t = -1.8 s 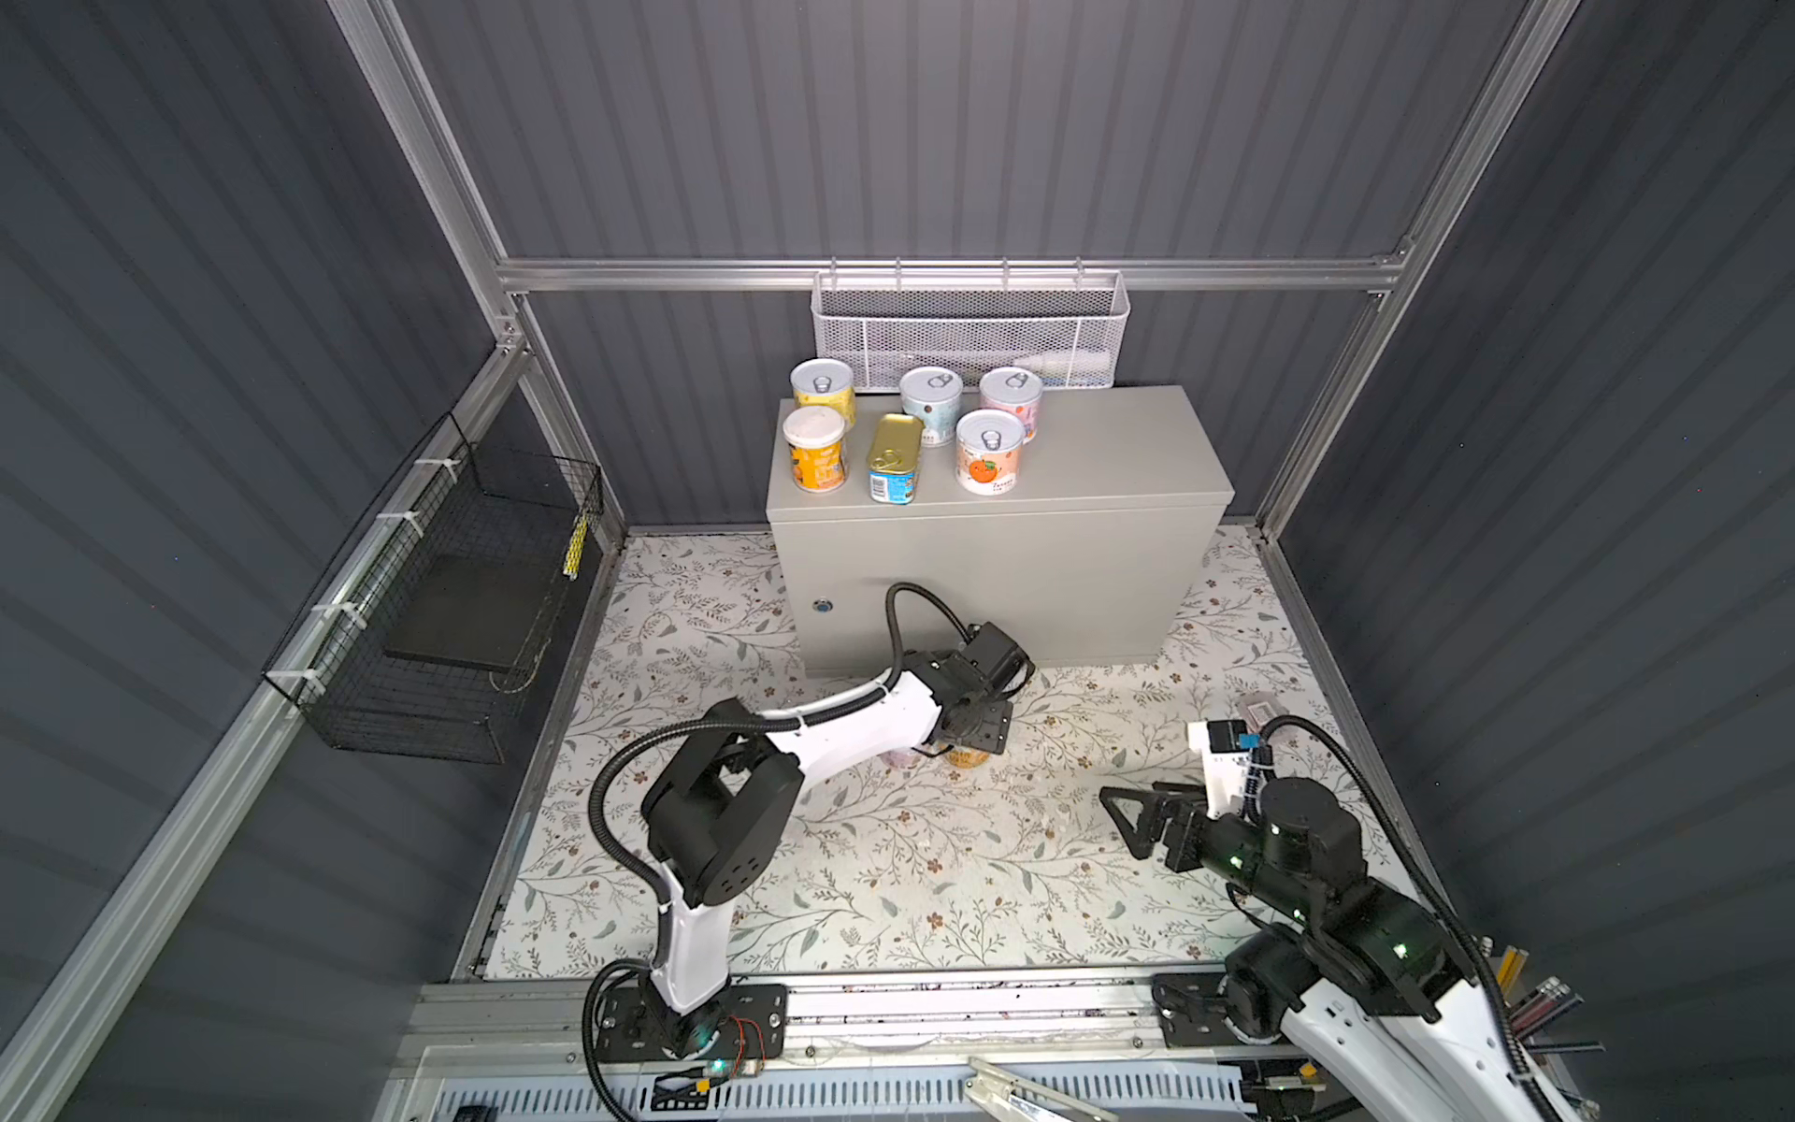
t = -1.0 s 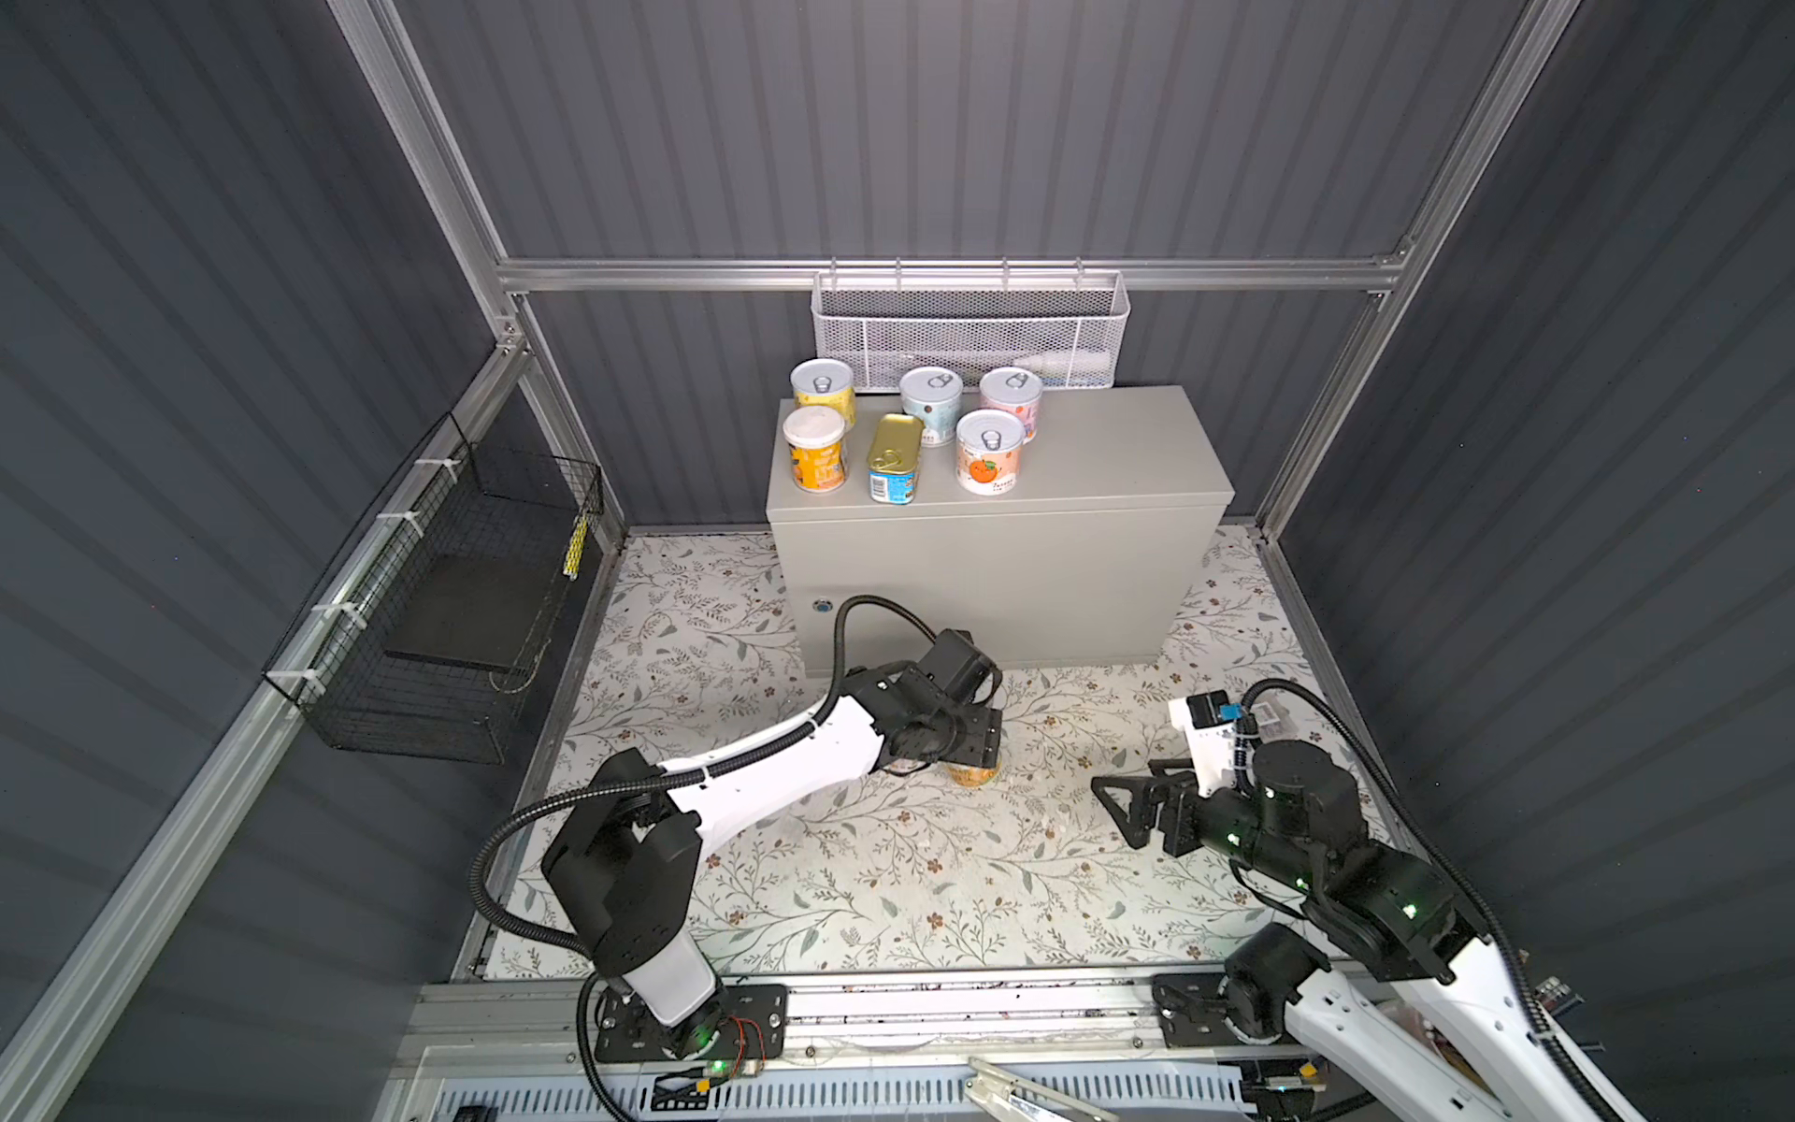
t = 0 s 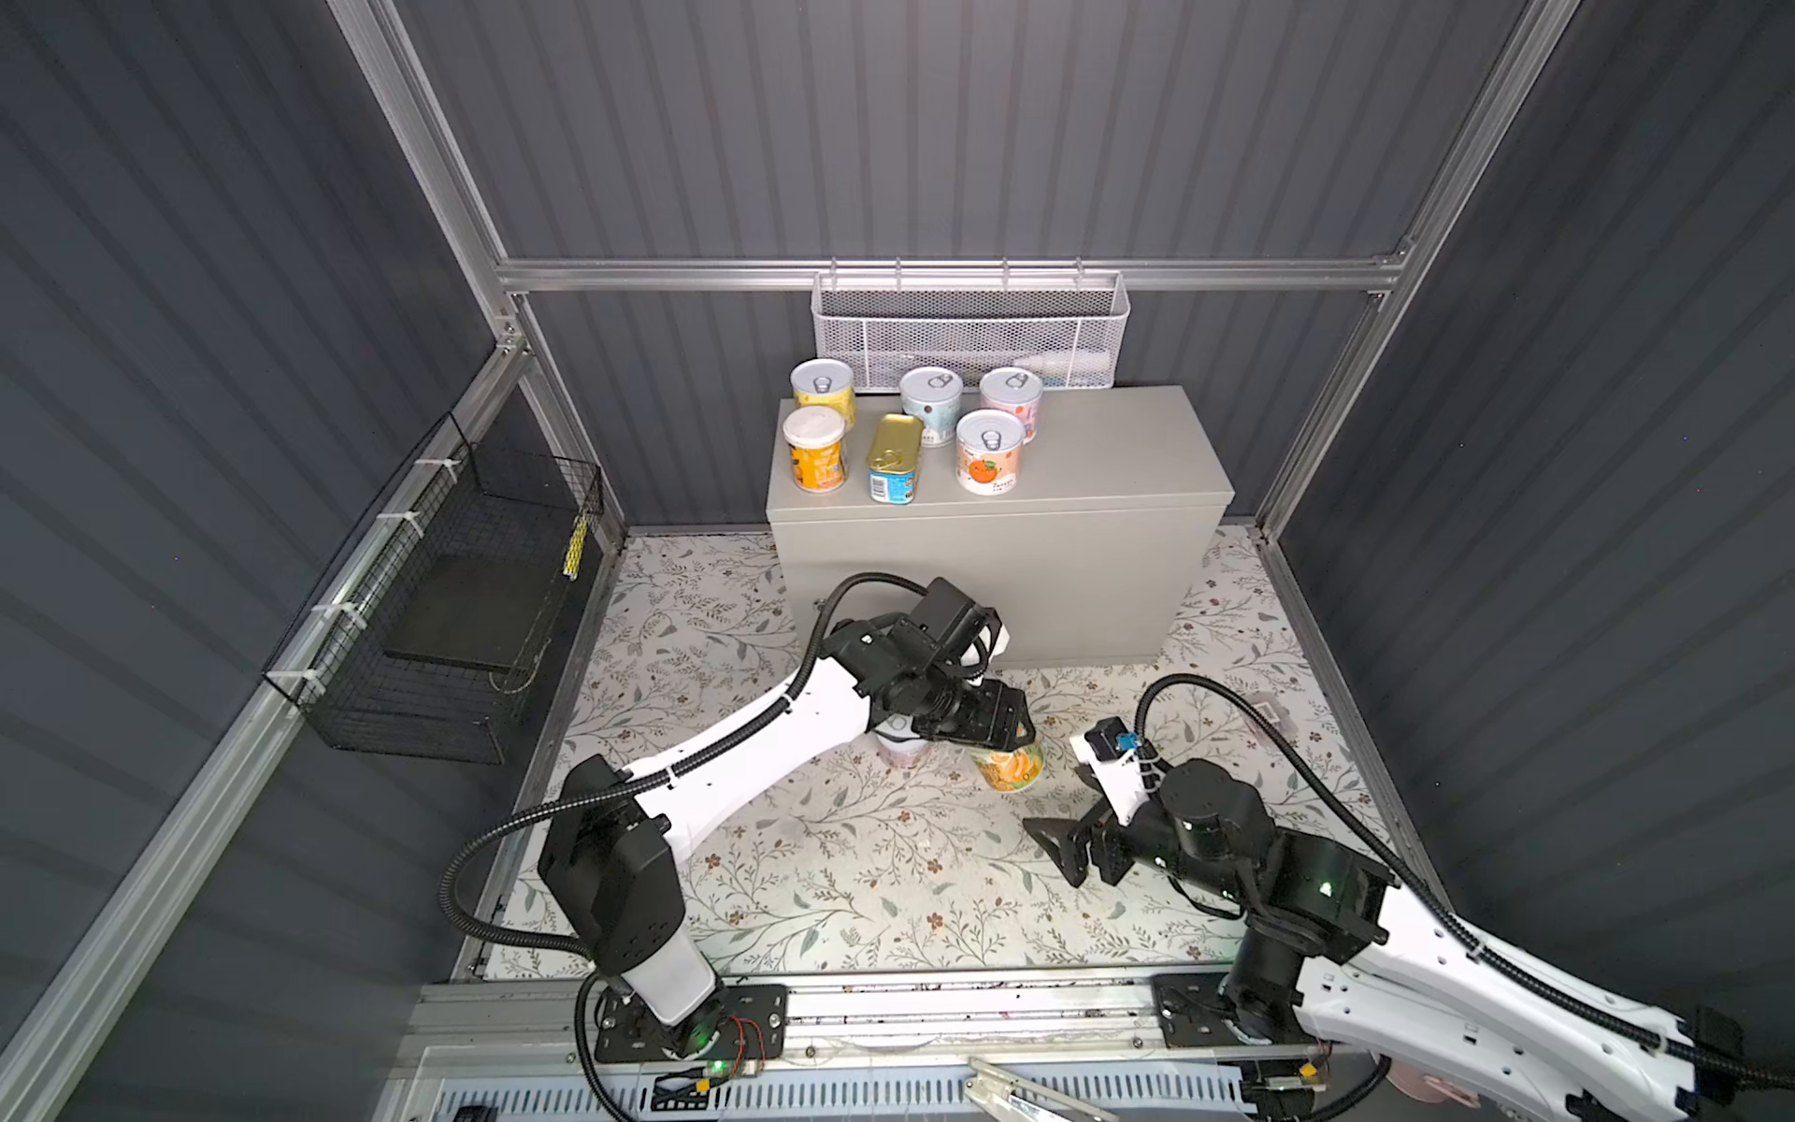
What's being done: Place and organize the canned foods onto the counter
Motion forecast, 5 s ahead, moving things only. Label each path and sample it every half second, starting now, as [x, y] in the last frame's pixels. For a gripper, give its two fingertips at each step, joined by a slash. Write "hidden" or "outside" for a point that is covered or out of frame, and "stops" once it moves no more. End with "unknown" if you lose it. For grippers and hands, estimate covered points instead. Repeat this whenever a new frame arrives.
orange and green labelled can: [1007, 757] [1008, 776] [1014, 783] [1018, 783] [1018, 785] [1018, 786] [1018, 788] [1026, 788] [1037, 786] [1049, 783] [1041, 753]
robot's left gripper: [979, 730]/[1031, 736] [983, 752]/[1034, 759] [992, 763]/[1040, 769] [1000, 769]/[1047, 774] [1002, 777]/[1048, 779] [1005, 778]/[1050, 780] [1007, 777]/[1052, 776] [1005, 780]/[1049, 776] [971, 739]/[1025, 730] [905, 745]/[966, 742] [818, 751]/[888, 745]
robot's right gripper: [1023, 823]/[1073, 773] [1004, 802]/[1055, 753] [993, 790]/[1045, 743] [987, 792]/[1037, 745] [984, 789]/[1031, 745] [985, 794]/[1028, 752] [984, 793]/[1021, 754] [988, 799]/[1024, 760] [1010, 800]/[1049, 768] [1020, 799]/[1061, 771] [1007, 782]/[1049, 754]

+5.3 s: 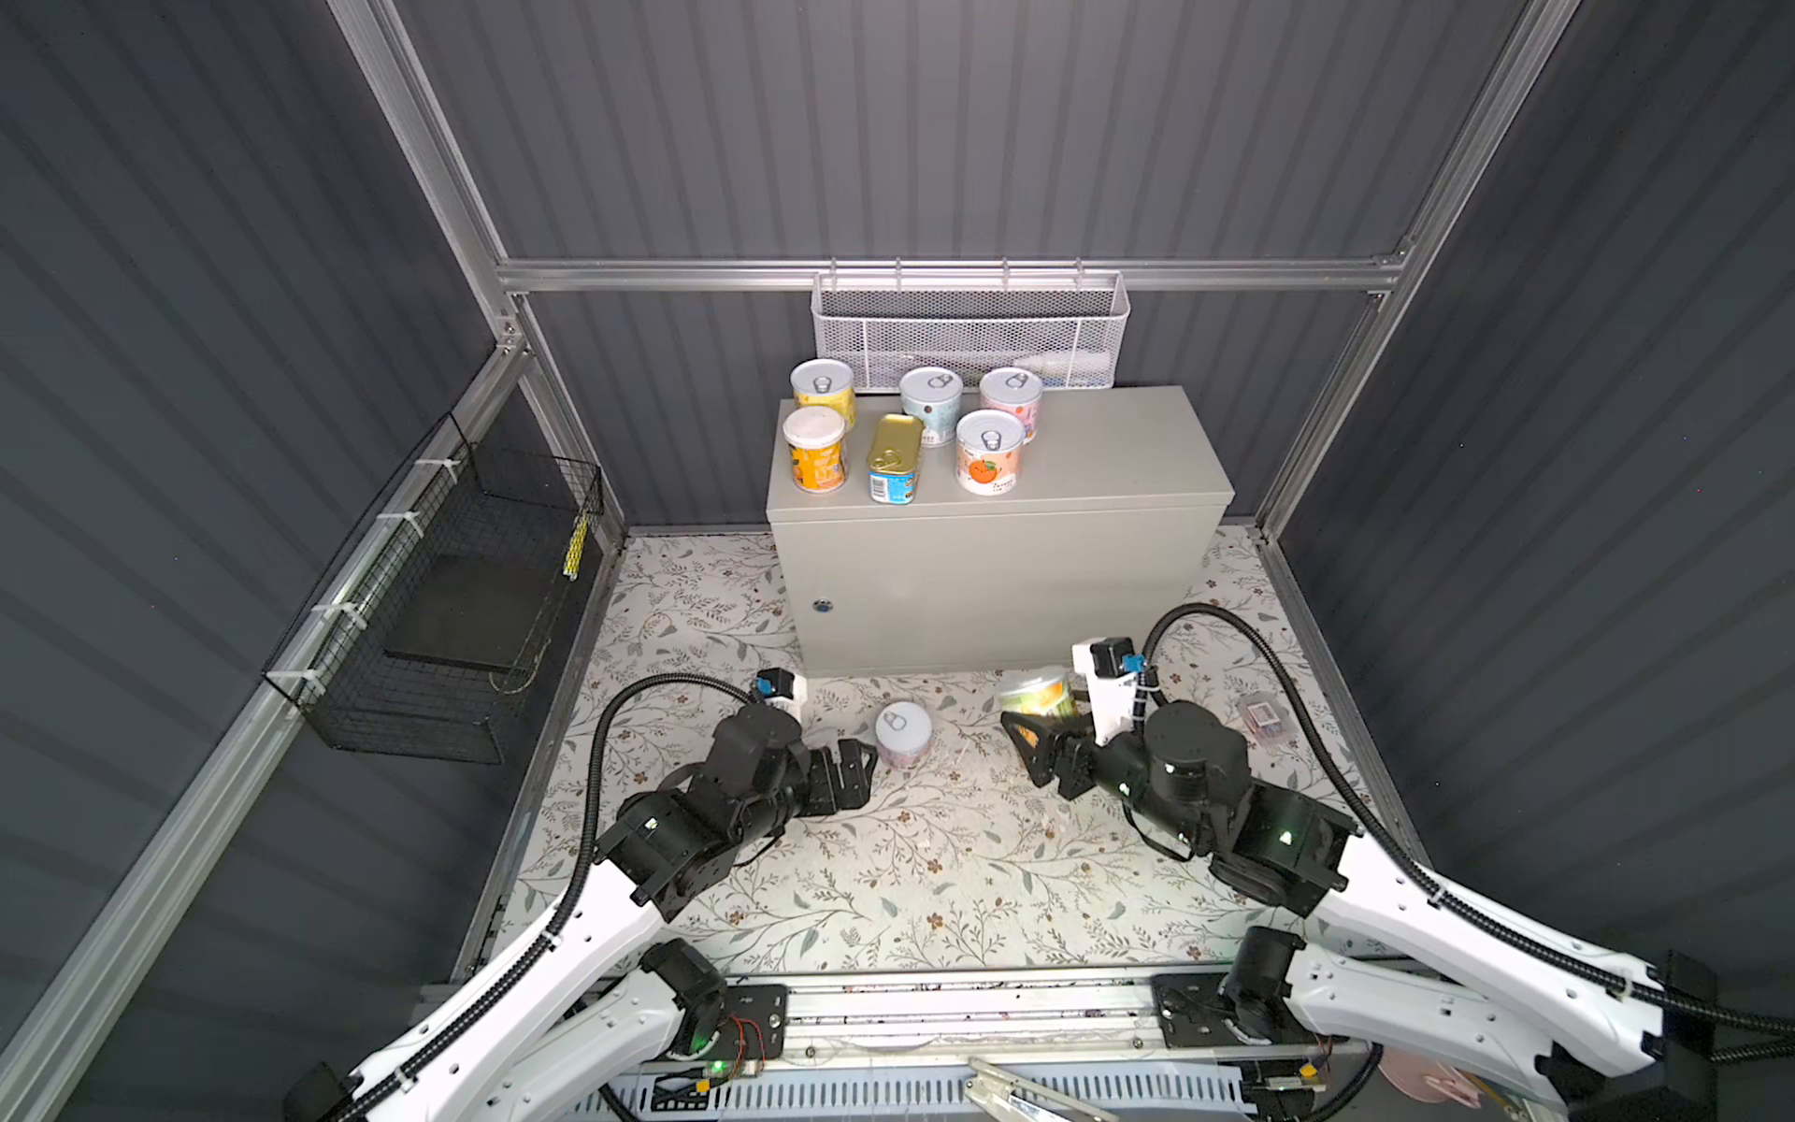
orange and green labelled can: [1038, 710] [1092, 588] [1082, 458] [1077, 378] [1081, 358] [1080, 370] [1076, 385] [1075, 394] stops
robot's left gripper: [804, 761]/[875, 754] [801, 785]/[869, 778] [797, 797]/[865, 791] [790, 801]/[861, 797] [790, 805]/[861, 803] [793, 802]/[864, 800] [792, 803]/[863, 800] [791, 803]/[862, 801] [798, 806]/[868, 803] [810, 791]/[878, 785] [824, 792]/[889, 781]
robot's right gripper: [1003, 717]/[1049, 694] [1050, 600]/[1104, 584] [1041, 460]/[1101, 445] [1035, 379]/[1096, 363] [1045, 352]/[1106, 336] [1046, 359]/[1103, 350] [1044, 373]/[1099, 367] [1045, 364]/[1119, 357] [1154, 423]/[1245, 415] [1201, 622]/[1280, 613] [1146, 720]/[1209, 716]

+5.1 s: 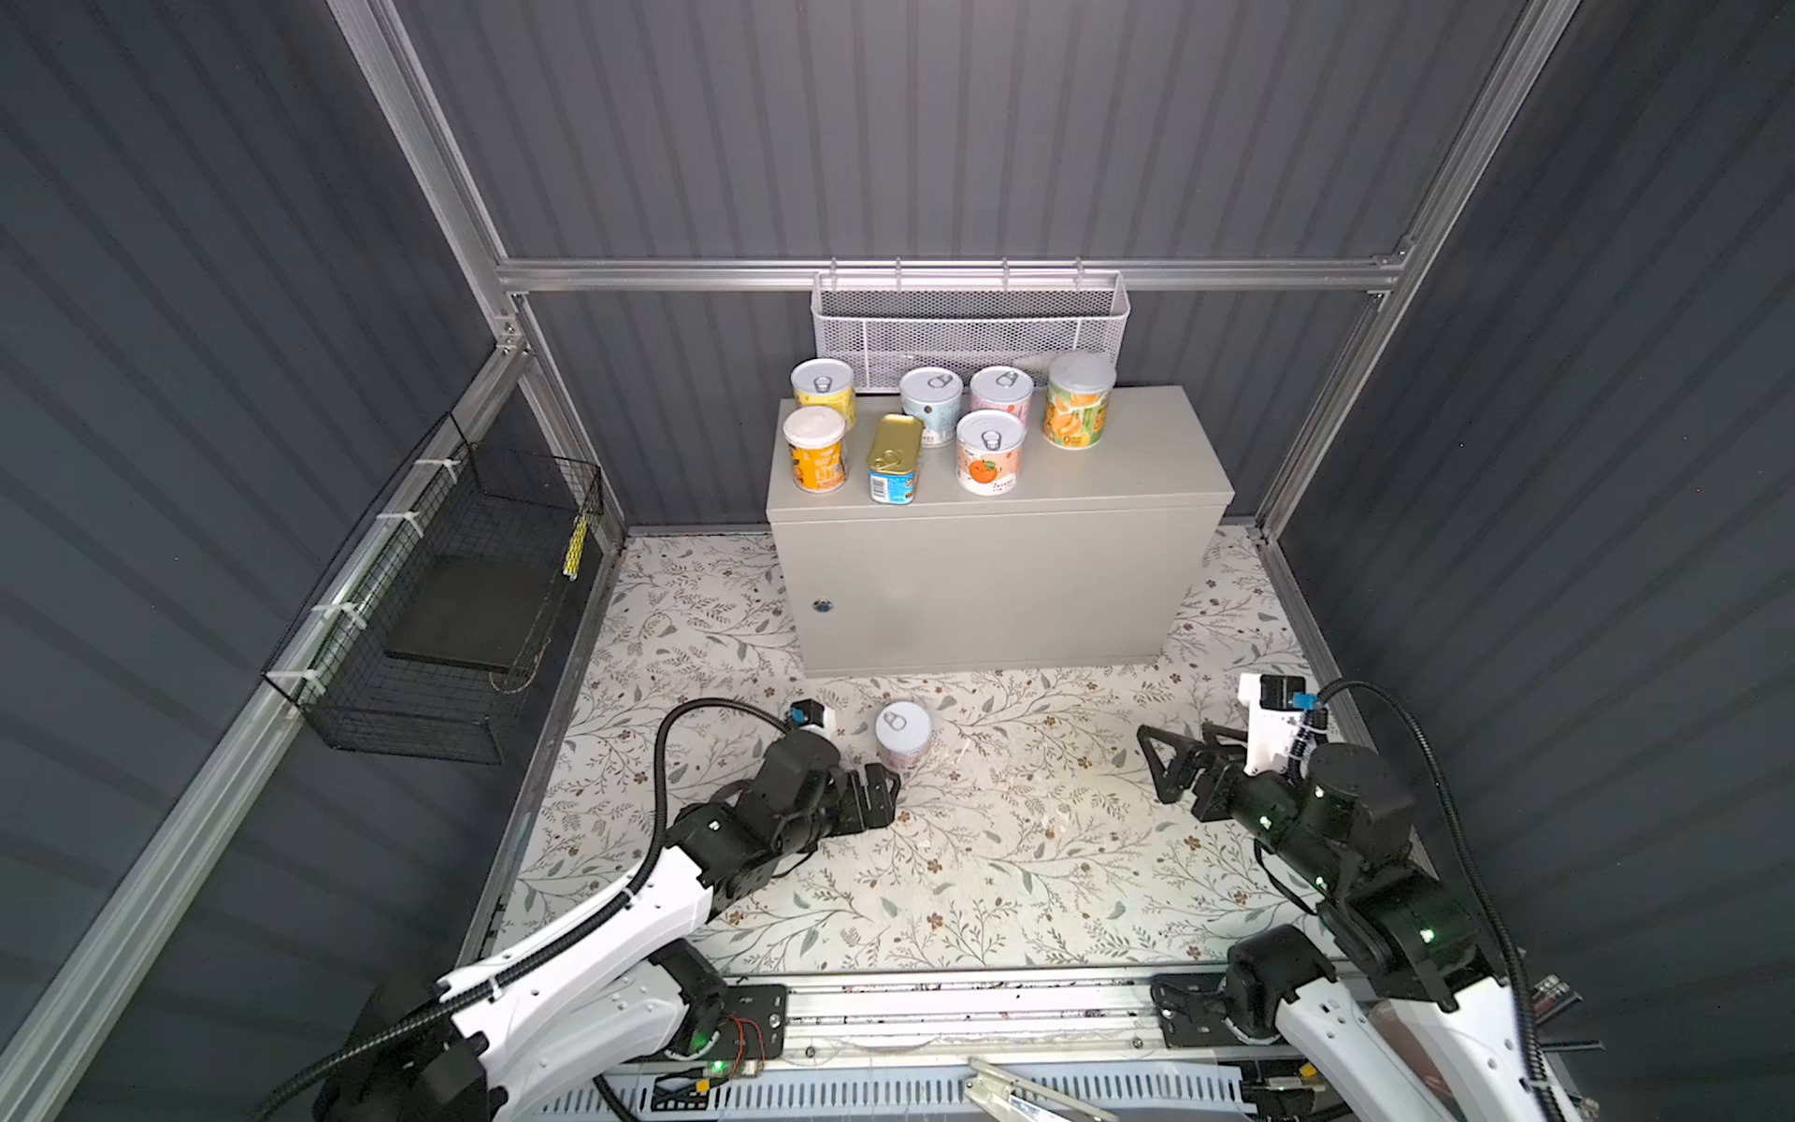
pink fruit-print can: [903, 735] [903, 735] [903, 735] hidden hidden hidden hidden hidden hidden hidden [959, 732]
robot's left gripper: [833, 791]/[898, 781] [872, 765]/[938, 761] [885, 742]/[952, 739] [885, 732]/[953, 731] [888, 720]/[951, 721] [899, 720]/[952, 724] [903, 717]/[958, 723] [906, 715]/[960, 723] [916, 713]/[967, 722] [924, 717]/[975, 727] [928, 718]/[980, 728]
robot's right gripper: [1138, 733]/[1200, 729] [1123, 761]/[1179, 754] [1116, 770]/[1171, 762] [1112, 772]/[1166, 764] [1112, 773]/[1165, 765] [1111, 773]/[1165, 765] [1109, 773]/[1163, 766] [1109, 774]/[1163, 767] [1109, 774]/[1162, 767] [1110, 776]/[1164, 768] [1089, 798]/[1144, 778]

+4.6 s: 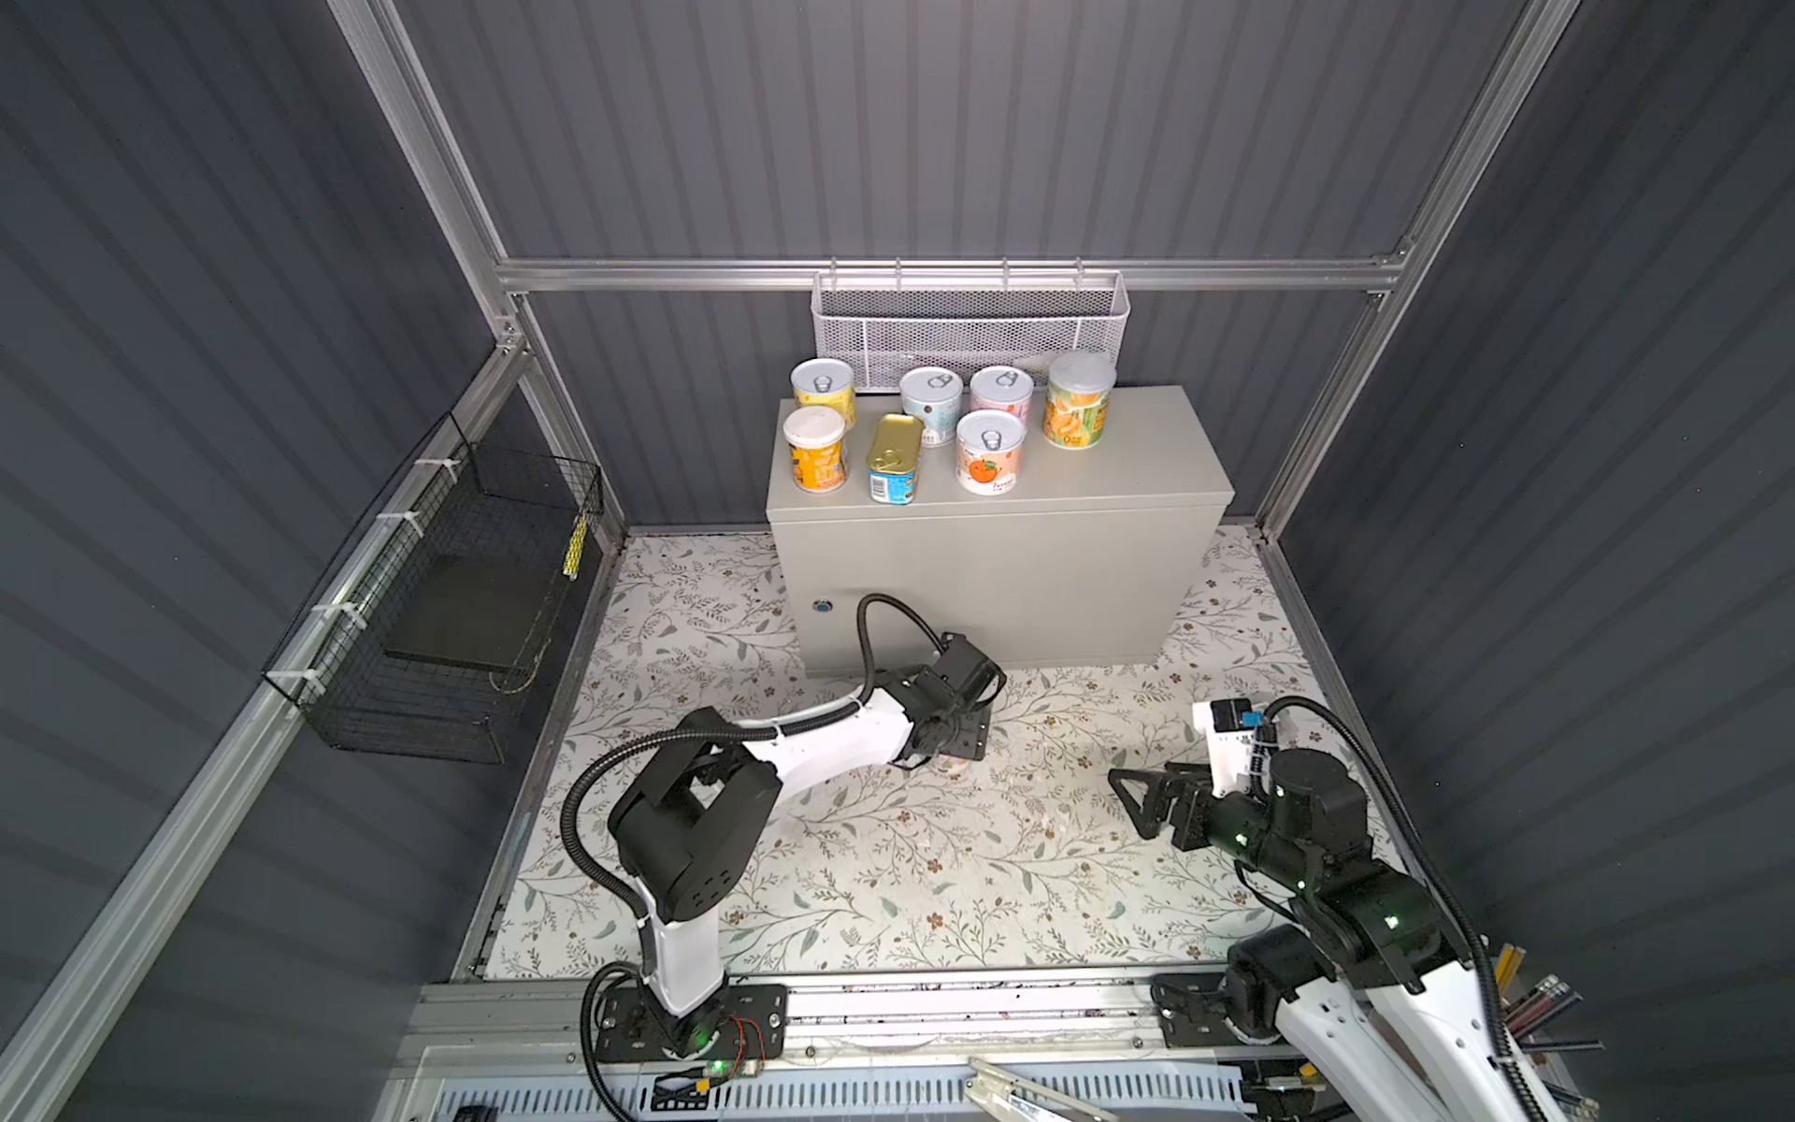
pink fruit-print can: hidden [959, 732] [976, 730] [988, 736] [999, 744] [1010, 752] [1015, 755] [1018, 752] [1021, 752] [1041, 749] [1069, 713]
robot's left gripper: [925, 723]/[976, 733] [931, 715]/[983, 726] [948, 704]/[1001, 716] [971, 701]/[1025, 713] [972, 711]/[1025, 723] [981, 721]/[1033, 731] [988, 725]/[1039, 733] [992, 729]/[1043, 735] [996, 728]/[1046, 734] [985, 717]/[1051, 722] [895, 724]/[964, 730]
robot's right gripper: [1110, 776]/[1164, 767] [1086, 802]/[1141, 779] [1050, 826]/[1106, 790] [1016, 810]/[1068, 767] [990, 787]/[1042, 740] [980, 773]/[1031, 727] [974, 764]/[1024, 722] [974, 753]/[1020, 715] [979, 750]/[1023, 715] [1001, 750]/[1046, 718] [1034, 739]/[1083, 709]

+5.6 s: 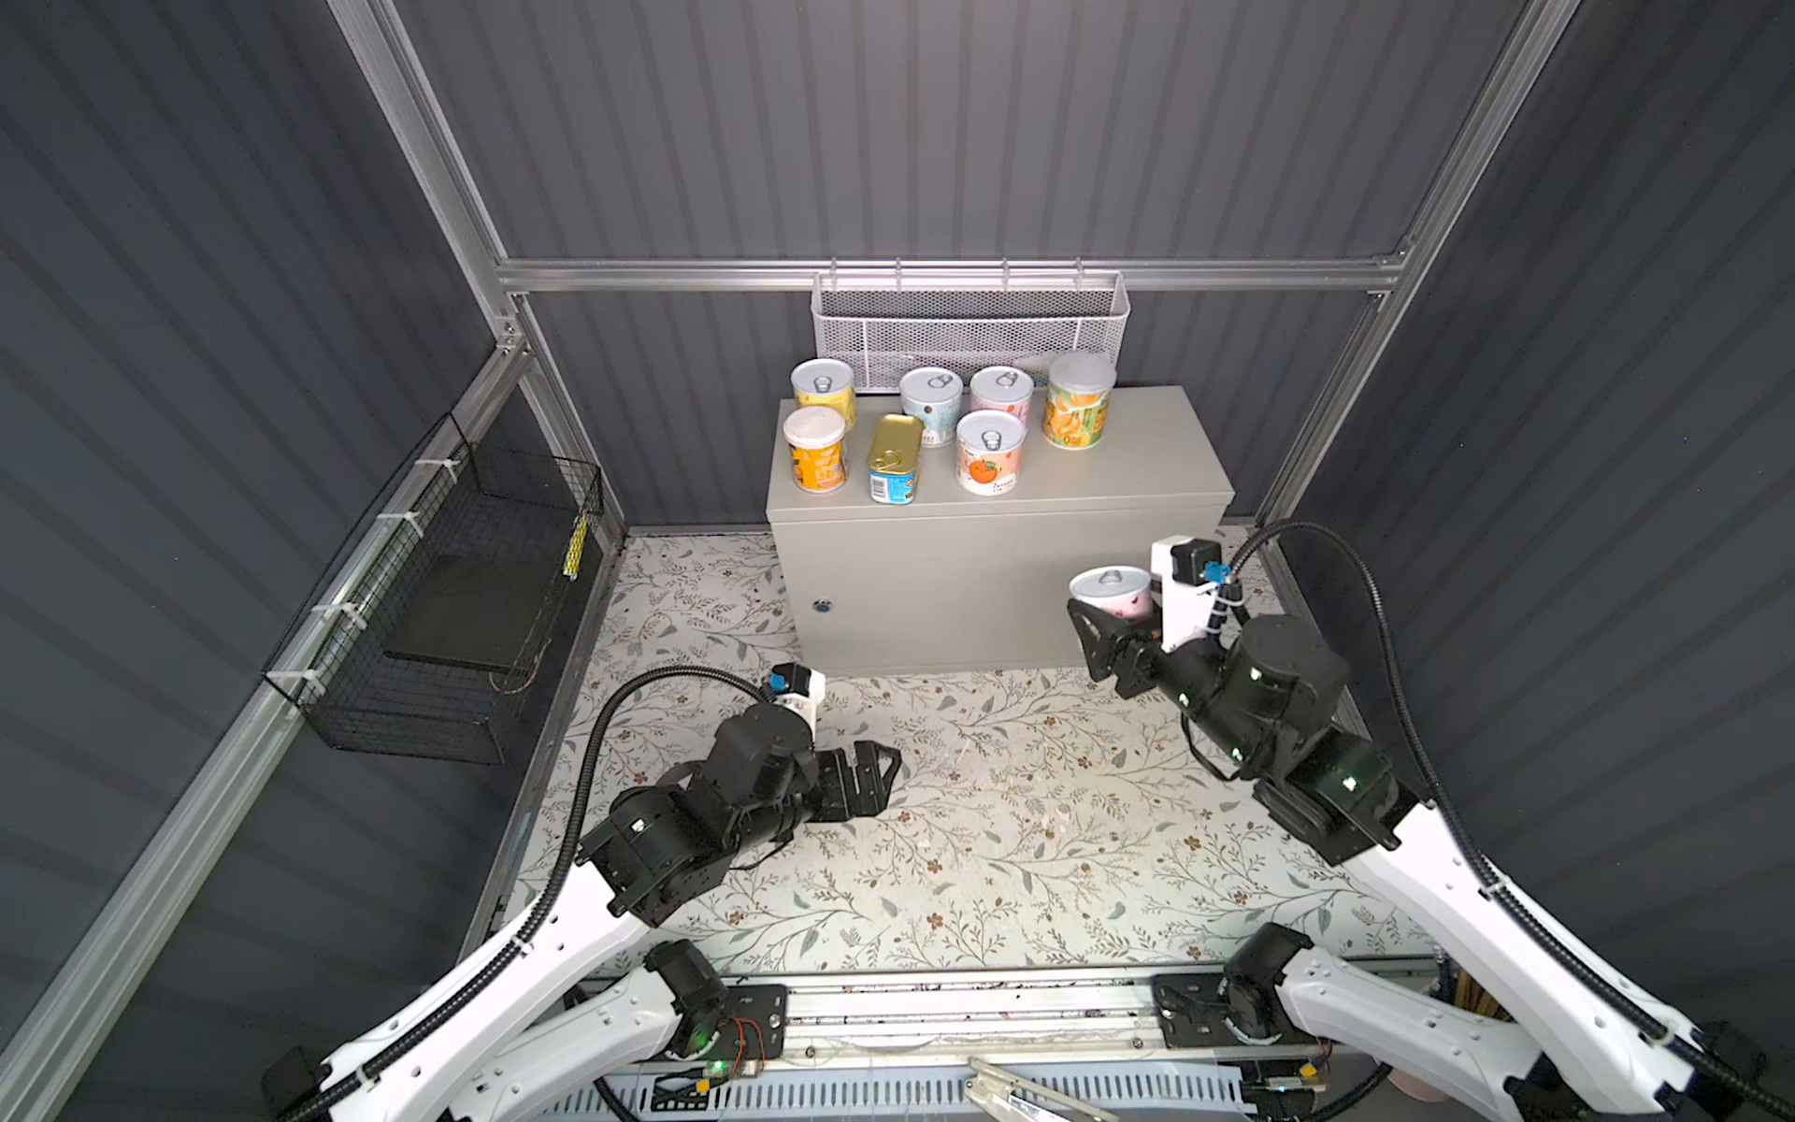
pink fruit-print can: [1113, 606] [1122, 491] [1133, 421] [1134, 427] stops
robot's left gripper: [828, 763]/[899, 759] [816, 775]/[888, 771] [802, 780]/[876, 778] [790, 780]/[866, 780] [789, 779]/[865, 780] [765, 745]/[845, 743] [698, 730]/[776, 719] [681, 729]/[752, 720] [703, 686]/[771, 683] stops
robot's right gripper: [1068, 606]/[1125, 582] [1079, 486]/[1137, 467] [1095, 405]/[1154, 394] [1110, 396]/[1171, 390] [1110, 391]/[1190, 386] [1171, 466]/[1257, 467] [1191, 625]/[1268, 644] [1236, 664]/[1308, 697] [1225, 648]/[1296, 675] [1200, 647]/[1270, 664] [1194, 653]/[1264, 667]

